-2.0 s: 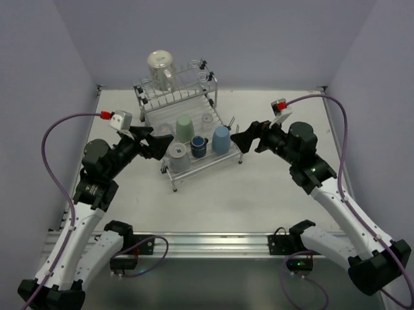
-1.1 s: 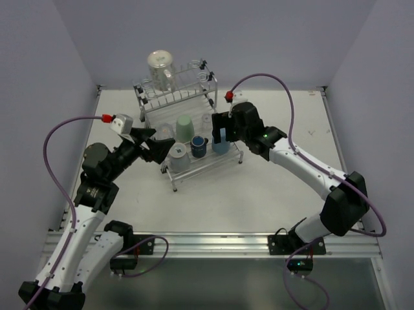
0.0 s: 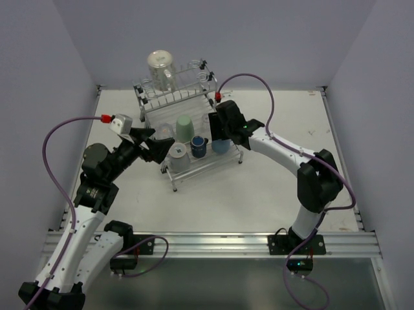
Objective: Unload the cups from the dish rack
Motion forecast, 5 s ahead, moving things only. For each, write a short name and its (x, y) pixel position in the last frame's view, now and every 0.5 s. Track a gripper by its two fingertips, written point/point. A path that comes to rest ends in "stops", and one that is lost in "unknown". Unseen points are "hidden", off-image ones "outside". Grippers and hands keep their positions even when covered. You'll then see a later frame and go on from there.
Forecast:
light blue tumbler: (221, 139) (224, 120) (221, 132) (221, 132) (212, 128) (219, 147) (233, 161) (242, 167) (245, 171) hidden hidden
robot's left gripper: (155, 130)/(173, 139) (166, 131)/(181, 139) (204, 141)/(209, 147) (210, 137)/(214, 140) (210, 135)/(210, 135) (224, 169)/(224, 169) (233, 170)/(233, 170) (238, 172)/(238, 173) (245, 183)/(245, 183) (260, 168)/(261, 168) (247, 170)/(247, 170)
robot's right gripper: (214, 133)/(228, 130) (226, 112)/(241, 111) (229, 125)/(237, 126) (231, 126)/(237, 126) (226, 144)/(237, 141) (238, 137)/(249, 131) (240, 159)/(252, 156) (235, 155)/(247, 154) (246, 168)/(260, 169) (271, 150)/(286, 158) (289, 135)/(301, 145)

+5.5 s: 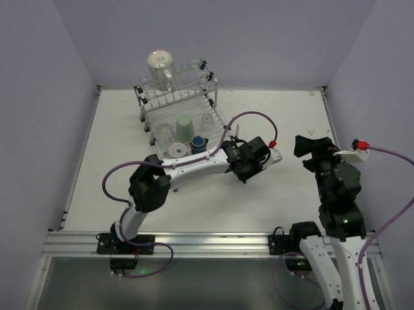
light blue tumbler: hidden (250, 170) (250, 170) (250, 170) (250, 167) (255, 149) (260, 131) (261, 119) (261, 119) (260, 124) (261, 124)
robot's left gripper: (246, 177)/(246, 177) (248, 170)/(254, 181) (247, 145)/(262, 163) (182, 130)/(207, 139) (156, 142)/(182, 147) (156, 142)/(181, 149) (153, 140)/(179, 147) (153, 142)/(179, 150) (158, 144)/(183, 152) (162, 147)/(186, 153) (163, 147)/(187, 152)
robot's right gripper: (298, 135)/(312, 146) (298, 135)/(313, 145) (305, 138)/(320, 147) (259, 168)/(273, 173) (258, 166)/(267, 170) (256, 165)/(261, 166) (270, 146)/(270, 146) (271, 115)/(271, 115) (271, 116)/(271, 116) (267, 118)/(273, 119) (261, 108)/(281, 111)

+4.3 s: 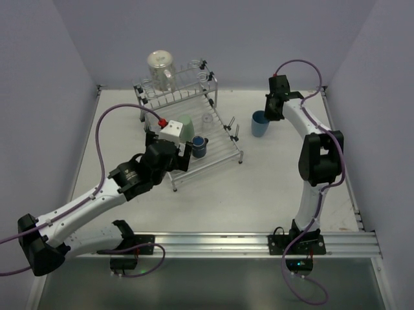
pale gray footed mug: (179, 157) (179, 157) (179, 157) (179, 157) (179, 157) (175, 152) (182, 143) (213, 142) (221, 142) (232, 129) (276, 111)
robot's left gripper: (162, 146)/(186, 153) (162, 147)/(186, 152) (166, 145)/(186, 149) (169, 148)/(190, 152) (171, 149)/(188, 151) (163, 147)/(181, 149) (165, 129)/(183, 130) (198, 126)/(209, 129) (206, 130)/(215, 134) (195, 127)/(210, 133) (160, 140)/(182, 148)
robot's right gripper: (269, 119)/(271, 119) (262, 112)/(278, 115) (258, 112)/(277, 117) (250, 115)/(268, 119) (251, 114)/(268, 118) (245, 122)/(262, 125) (235, 146)/(241, 142) (234, 152)/(233, 146) (224, 152)/(223, 150) (226, 138)/(226, 138) (275, 104)/(276, 104)

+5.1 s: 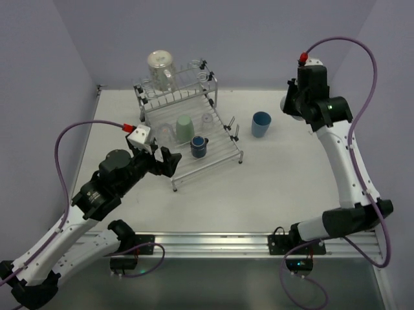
pale gray footed mug: (294, 107) (298, 114) (293, 123) stops
robot's left gripper: (158, 146)/(181, 155) (157, 151)/(180, 160) (156, 150)/(178, 158) (155, 150)/(178, 158) (154, 149)/(177, 157) (154, 149)/(177, 157) (152, 149)/(176, 156) (167, 145)/(189, 152) (187, 150)/(208, 154) (187, 144)/(209, 149) (189, 141)/(210, 147)
robot's right gripper: (288, 105)/(289, 105) (293, 114)/(294, 114) (286, 122)/(287, 122) (285, 123)/(286, 123) (285, 122)/(286, 122) (283, 121)/(288, 121) (281, 111)/(294, 112) (278, 105)/(293, 108) (252, 126)/(267, 128) (250, 142)/(263, 142) (248, 145)/(261, 145)

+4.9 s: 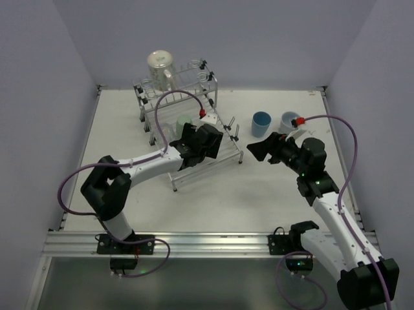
dark blue mug: hidden hidden hidden (212, 134) (223, 138) (235, 143) (246, 135) (292, 144) (307, 131) (308, 135) (310, 141)
robot's left gripper: (190, 141)/(211, 147) (191, 139)/(206, 143) (190, 139)/(205, 143) (192, 128)/(208, 130) (217, 131)/(227, 133) (225, 137)/(233, 138) (213, 137)/(228, 141) (170, 142)/(192, 153) (160, 153)/(182, 163) stops
robot's right gripper: (248, 145)/(261, 145) (248, 147)/(261, 146) (250, 150)/(262, 149) (240, 151)/(248, 150) (237, 148)/(241, 146) (238, 147)/(238, 146) (244, 139)/(244, 139) (288, 140)/(288, 141) (303, 123)/(304, 123) (303, 132)/(303, 132) (305, 137)/(306, 138)

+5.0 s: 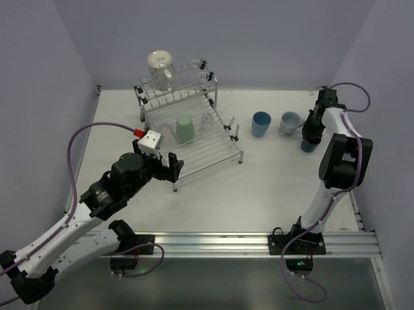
light green tumbler: (185, 129) (185, 129) hidden (185, 129) (185, 129) (187, 128) (195, 122) (212, 128) (224, 134) (241, 110) (264, 93)
robot's left gripper: (160, 153)/(183, 162) (159, 153)/(182, 161) (167, 132)/(192, 138) (177, 124)/(199, 128) (177, 118)/(198, 122) (179, 118)/(194, 121) (175, 109)/(192, 111) (200, 123)/(209, 125) (213, 126)/(220, 129) (204, 125)/(219, 128) (163, 135)/(185, 141)
robot's right gripper: (305, 137)/(306, 138) (298, 131)/(314, 139) (294, 109)/(313, 120) (260, 134)/(277, 136) (255, 136)/(270, 137) (253, 137)/(268, 137) (242, 142)/(253, 141) (237, 141)/(240, 139) (230, 140)/(231, 139) (236, 122)/(237, 122) (259, 93)/(260, 93)

